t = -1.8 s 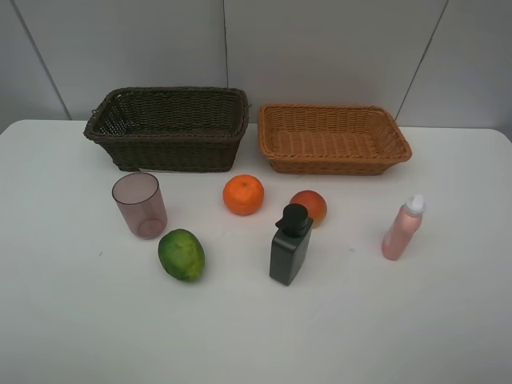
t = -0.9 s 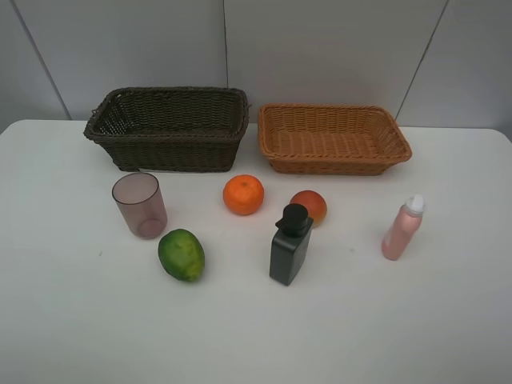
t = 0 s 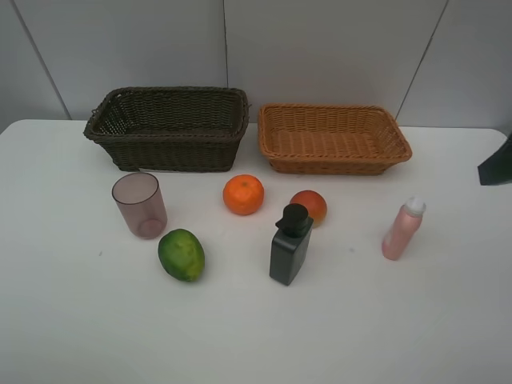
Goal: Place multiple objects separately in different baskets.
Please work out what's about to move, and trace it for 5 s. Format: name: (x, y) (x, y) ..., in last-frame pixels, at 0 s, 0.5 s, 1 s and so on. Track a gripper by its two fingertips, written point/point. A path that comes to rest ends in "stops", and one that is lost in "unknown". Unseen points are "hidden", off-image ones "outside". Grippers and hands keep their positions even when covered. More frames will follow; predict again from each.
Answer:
pink bottle with white cap: (402, 228) (402, 228) (402, 228) (402, 228) (407, 230) (409, 231) (393, 185) (281, 112) (225, 100) (197, 112) (205, 132)
right gripper: (482, 183)/(510, 202) (428, 184)/(486, 204) (391, 200)/(461, 219) (380, 222)/(444, 236) (392, 228)/(427, 235) (398, 229)/(422, 234) (381, 183)/(409, 179) (269, 112)/(293, 106) (214, 99)/(236, 97) (188, 111)/(207, 112) (179, 113)/(227, 113)

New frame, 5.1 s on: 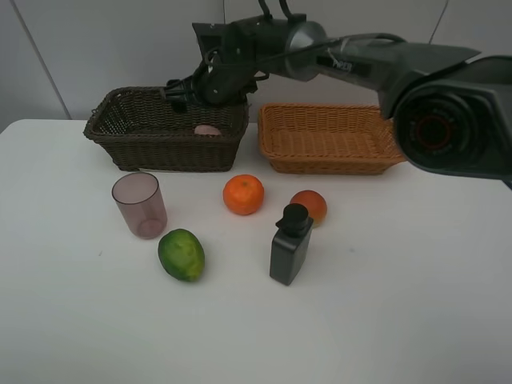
black rectangular bottle: (290, 245) (290, 245) (290, 245) (290, 245) (290, 245) (288, 245) (286, 243) (288, 239) (239, 146) (184, 90) (167, 92)
right gripper: (178, 111)/(231, 112) (201, 92)/(258, 96) (253, 136)/(319, 148) (274, 185)/(345, 199) (261, 213)/(326, 234) (264, 241)/(306, 252) (267, 245)/(300, 254) (270, 243)/(304, 247) (225, 149)/(253, 148) (172, 92)/(195, 90) (157, 94)/(176, 95)

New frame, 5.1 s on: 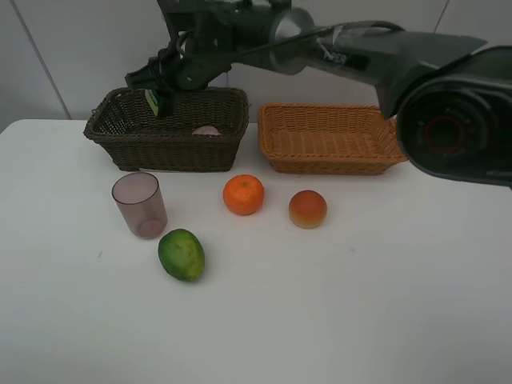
black rectangular bottle: (165, 94) (164, 108) (163, 118) stops
right gripper: (156, 95)/(174, 97) (154, 109)/(175, 111) (144, 105)/(190, 108) (199, 138)/(251, 139) (253, 170)/(312, 170) (281, 190)/(342, 192) (277, 196)/(335, 203) (279, 209)/(334, 214) (280, 210)/(335, 214) (290, 210)/(328, 212) (290, 209)/(329, 210)

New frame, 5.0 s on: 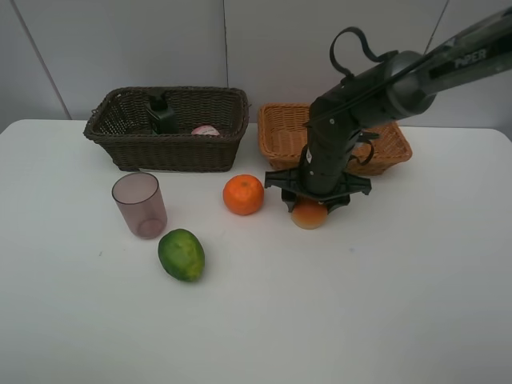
reddish peach: (309, 210) (317, 191) (323, 172) (327, 151) (332, 130) (326, 141) (321, 143) stops
right gripper: (290, 210)/(328, 212) (296, 196)/(337, 190) (302, 177)/(343, 170) (310, 154)/(346, 150) (317, 131)/(349, 130) (302, 125)/(346, 127) (269, 118)/(324, 123) (221, 152)/(283, 158) (214, 180)/(273, 179) (210, 188)/(268, 184) (210, 188)/(267, 183)

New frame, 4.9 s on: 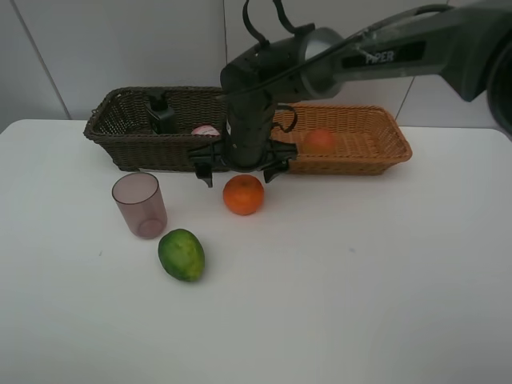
orange: (243, 194) (243, 194) (244, 194) (247, 194) (247, 195) (265, 165) (318, 127) (367, 110) (361, 126) (347, 138) (347, 138)
right gripper: (210, 186)/(267, 182) (212, 193)/(267, 189) (216, 202)/(266, 198) (224, 206)/(268, 200) (225, 206)/(267, 201) (240, 178)/(287, 169) (291, 138)/(340, 131) (343, 118)/(388, 117) (342, 129)/(386, 130) (341, 126)/(390, 129) (401, 74)/(470, 74)

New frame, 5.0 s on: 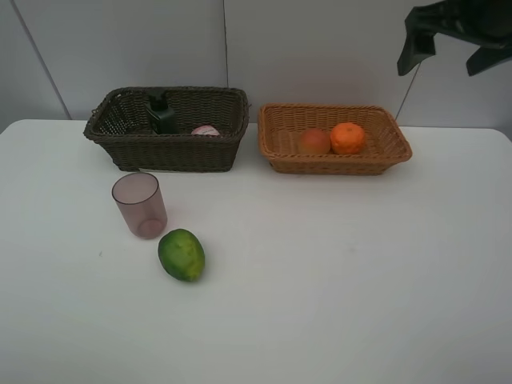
left gripper: outside outside outside outside outside outside outside outside (19, 188)/(54, 191) (58, 186)/(117, 192) (78, 188)/(133, 193)

